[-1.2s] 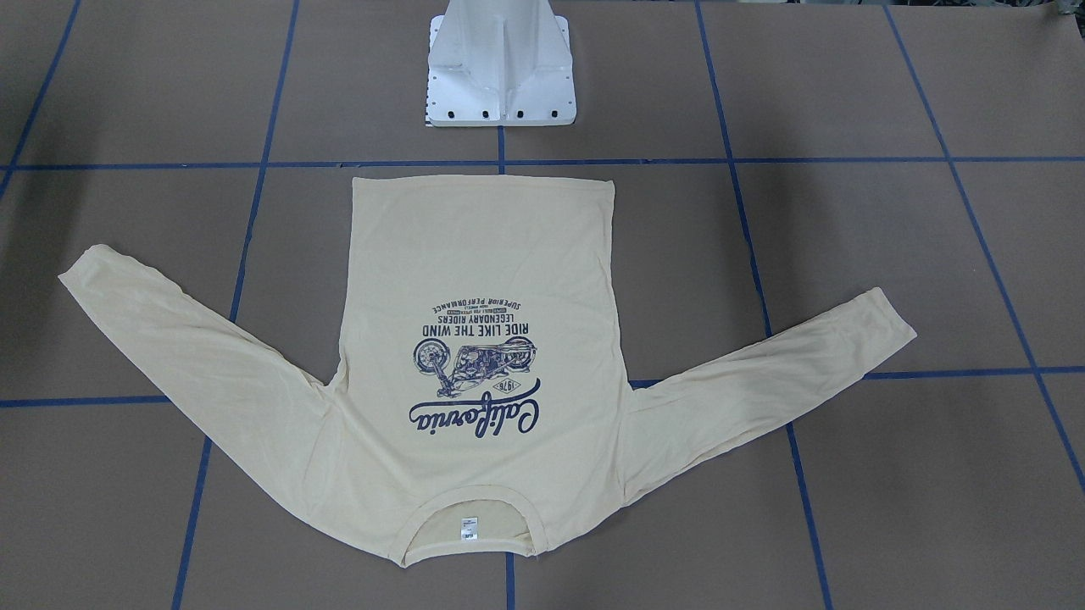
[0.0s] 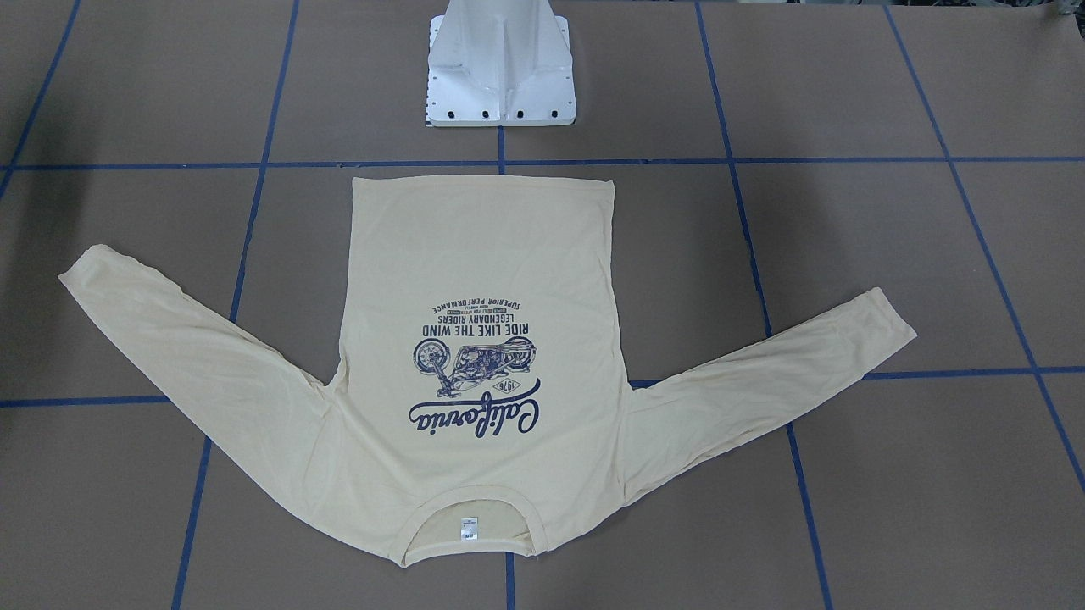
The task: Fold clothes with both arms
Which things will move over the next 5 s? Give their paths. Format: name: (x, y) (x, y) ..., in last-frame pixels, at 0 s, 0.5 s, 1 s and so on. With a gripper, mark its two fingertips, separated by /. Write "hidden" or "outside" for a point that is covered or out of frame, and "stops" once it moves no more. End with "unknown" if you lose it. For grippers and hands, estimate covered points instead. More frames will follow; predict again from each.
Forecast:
robot's right gripper: outside outside (28, 259)/outside (110, 266)/(49, 270) (118, 260)/(59, 261) (120, 260)/(62, 260) (123, 260)/(70, 260) (121, 261)/(82, 261) (124, 256)/(84, 256) (123, 257)/(88, 257) (109, 259)/(106, 259)

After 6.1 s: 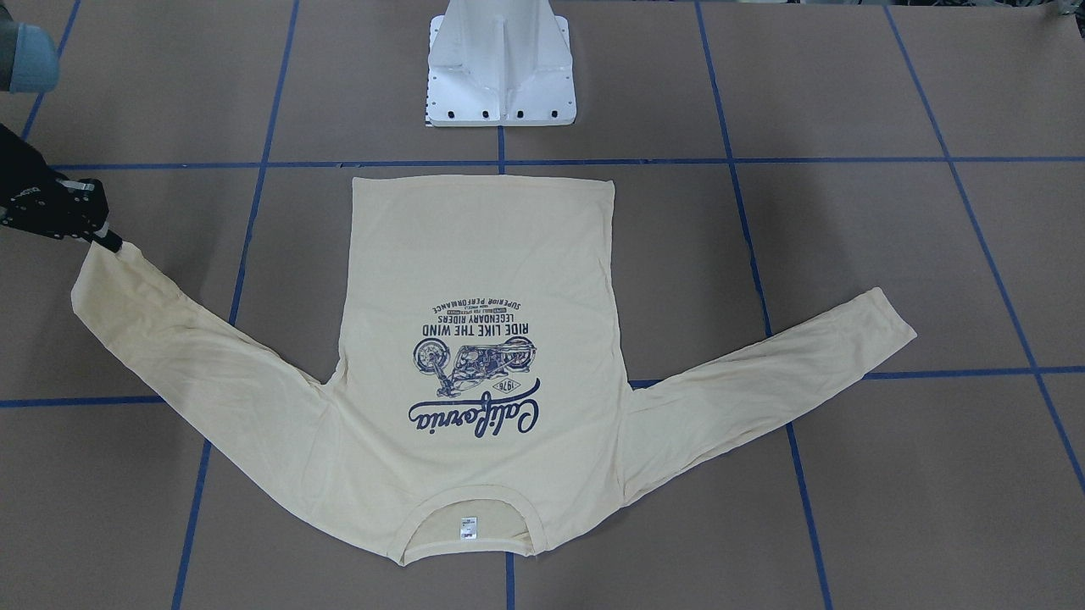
cream long-sleeve printed shirt: (473, 380) (480, 380) (487, 380) (495, 380) (502, 380) stops
robot's left gripper: outside outside outside outside outside outside outside outside outside (1031, 314)/(967, 310) (920, 315)/(865, 319)
robot's right gripper: (117, 249)/(115, 249) (141, 236)/(139, 237) (300, 257)/(298, 260) (475, 326)/(472, 327) (502, 350)/(500, 352) (527, 340)/(525, 341) (567, 321)/(565, 323) (599, 307)/(563, 329) (606, 298)/(547, 329) (557, 299)/(489, 320) (430, 266)/(357, 283)

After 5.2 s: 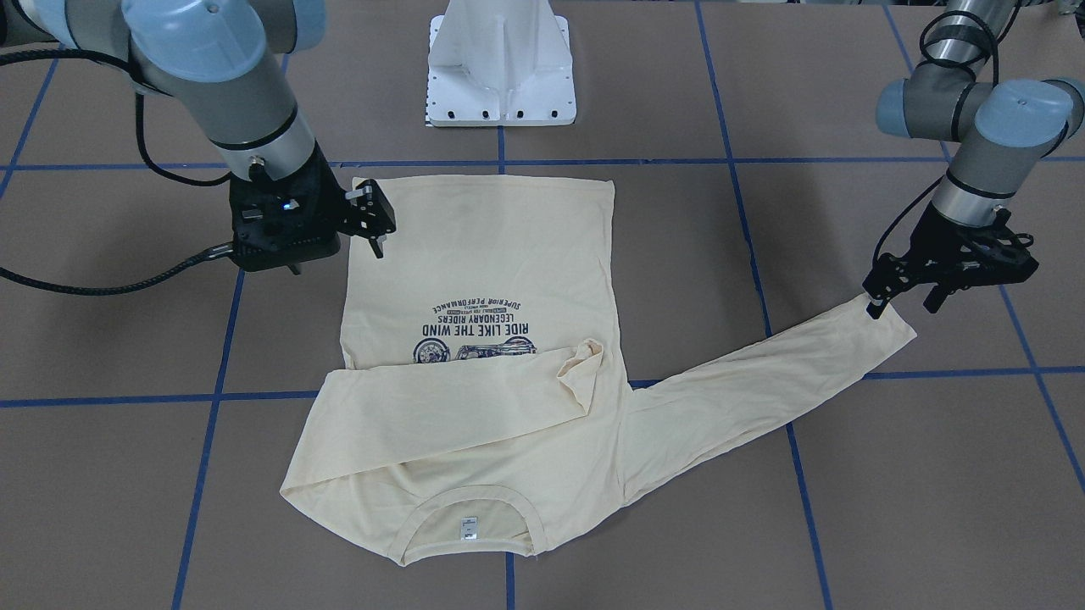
robot's left gripper: (926, 313)/(872, 317) (934, 317)/(882, 324) (912, 313)/(861, 318) (901, 312)/(858, 316) (890, 315)/(863, 317) (892, 308)/(868, 310) (896, 299)/(871, 301) (890, 299)/(865, 301) (884, 298)/(859, 300) (881, 298)/(859, 300) (867, 297)/(866, 297)
robot's right gripper: (379, 254)/(305, 269) (354, 246)/(277, 261) (349, 245)/(273, 260) stops

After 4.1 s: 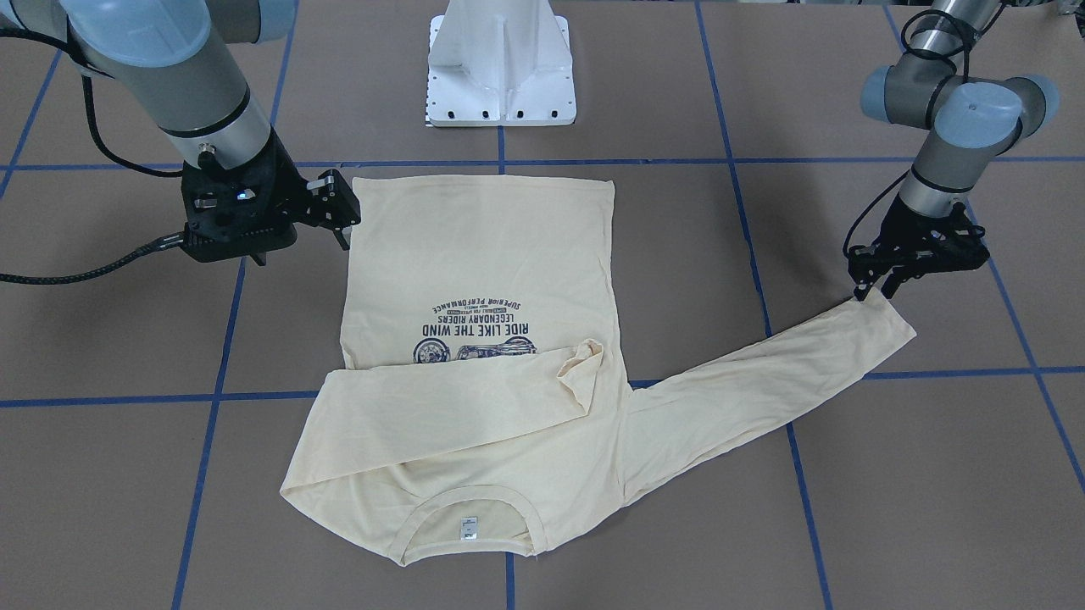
cream long-sleeve printed shirt: (509, 380) (509, 380) (508, 380) (507, 380) (505, 380) (497, 378) (487, 376) stops
robot's left gripper: (884, 298)/(858, 300) (875, 299)/(864, 300) (861, 292)/(860, 292) (840, 269)/(839, 269) (819, 275)/(818, 275) (696, 274)/(695, 274) (518, 326)/(517, 326) (465, 334)/(464, 334) (452, 343)/(451, 342) (429, 330)/(415, 327) (448, 309)/(390, 284)
robot's right gripper: (344, 246)/(268, 260) (344, 246)/(267, 260) (341, 246)/(265, 260) (305, 234)/(229, 246) (250, 227)/(175, 232) (201, 205)/(127, 206) (179, 199)/(104, 199) (177, 205)/(101, 204) (180, 216)/(105, 215) (184, 225)/(109, 224) (190, 231)/(115, 232)

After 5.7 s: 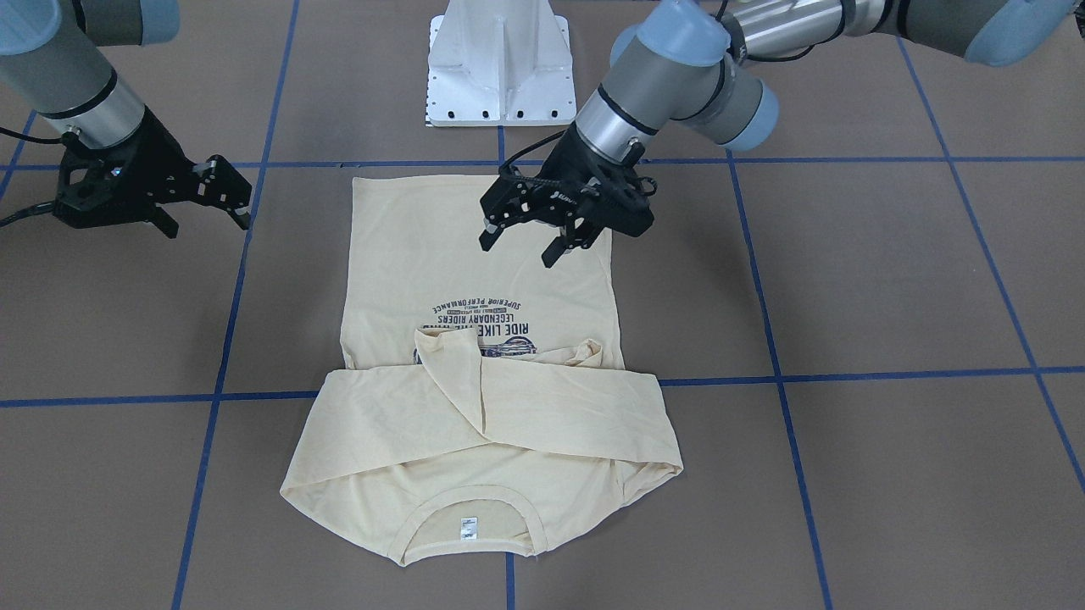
robot's left gripper: (537, 267)/(480, 250) (607, 217)/(552, 201) (612, 209)/(557, 193) (611, 208)/(556, 192) (613, 210)/(558, 193) (615, 209)/(560, 193) (615, 209)/(560, 193) (614, 209)/(559, 193) (617, 209)/(561, 194) (633, 210)/(579, 206) (620, 182)/(572, 184)
robot's right gripper: (245, 227)/(178, 234) (337, 202)/(279, 211) (371, 189)/(317, 195) (382, 182)/(330, 189) (393, 180)/(344, 187) (388, 183)/(349, 187) (383, 184)/(348, 187) (369, 185)/(364, 186) (369, 182)/(368, 182) (374, 180)/(373, 180) (386, 182)/(385, 182)

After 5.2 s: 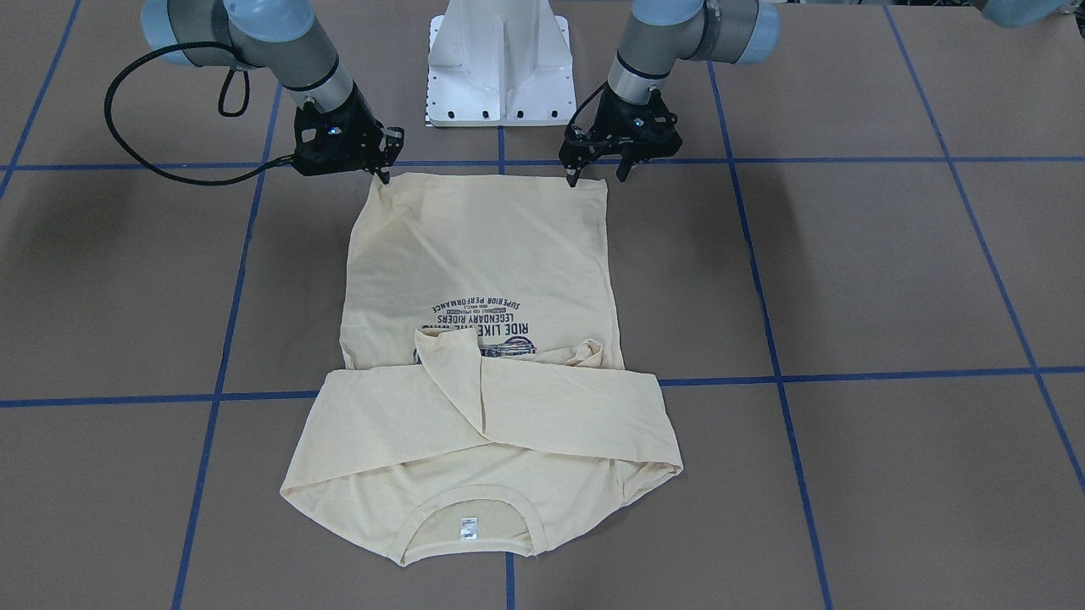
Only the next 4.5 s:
cream long-sleeve printed shirt: (480, 374) (480, 374) (480, 374) (480, 374) (480, 372) (481, 364) (483, 324) (484, 318) (486, 335) (488, 353)
robot's left gripper: (617, 182)/(571, 185) (618, 190)/(577, 196) (614, 193)/(581, 197) (609, 193)/(583, 197) (596, 195)/(596, 195) (596, 166)/(595, 166) (585, 118)/(584, 118) (581, 95)/(580, 95) (594, 107)/(594, 107) (629, 183)/(628, 183)
robot's right gripper: (386, 182)/(385, 183) (385, 184)/(384, 184) (383, 185)/(383, 185) (381, 185)/(381, 185) (381, 186)/(380, 186) (379, 177)/(379, 177) (369, 128)/(368, 128) (358, 121)/(357, 121) (317, 197)/(316, 197) (295, 283)/(294, 283)

